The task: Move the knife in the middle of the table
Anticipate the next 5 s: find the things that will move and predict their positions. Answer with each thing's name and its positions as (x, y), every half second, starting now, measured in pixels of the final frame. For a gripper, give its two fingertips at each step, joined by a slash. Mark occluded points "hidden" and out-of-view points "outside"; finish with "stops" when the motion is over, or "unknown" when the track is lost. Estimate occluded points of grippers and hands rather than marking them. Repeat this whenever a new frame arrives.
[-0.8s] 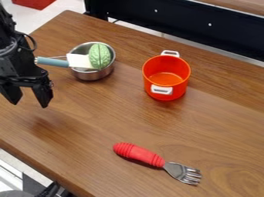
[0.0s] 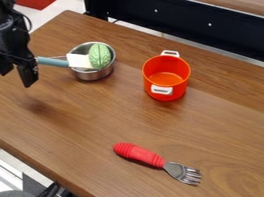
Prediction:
toy cleaver knife with teal handle: (73, 62) (73, 62) (73, 62) (73, 63) (71, 62) (67, 59) (63, 57) (52, 54) (38, 52) (30, 56) (52, 82)
small steel pan: (90, 61) (90, 61) (90, 61) (90, 61) (89, 60) (88, 58) (87, 56) (87, 56) stops
green toy cabbage: (99, 56) (99, 56) (99, 56) (100, 55) (99, 54) (98, 53) (96, 52) (94, 52) (91, 53) (88, 53) (88, 53)
black robot gripper: (29, 86)/(4, 75) (32, 75)/(13, 63) (40, 70)/(25, 56) (51, 71)/(37, 58) (51, 71)/(37, 59) (46, 69)/(35, 60) (41, 67)/(33, 62) (30, 65)/(24, 61) (14, 63)/(11, 59) (5, 67)/(3, 63) (24, 95)/(20, 90)

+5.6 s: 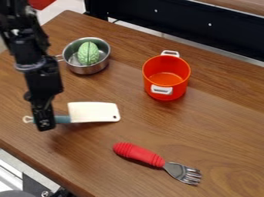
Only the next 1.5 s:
toy cleaver knife with teal handle: (78, 114) (94, 115) (97, 117) (97, 117)
black robot gripper: (46, 130)/(40, 122) (64, 134)/(58, 126) (68, 139)/(61, 130) (64, 131)/(56, 124)

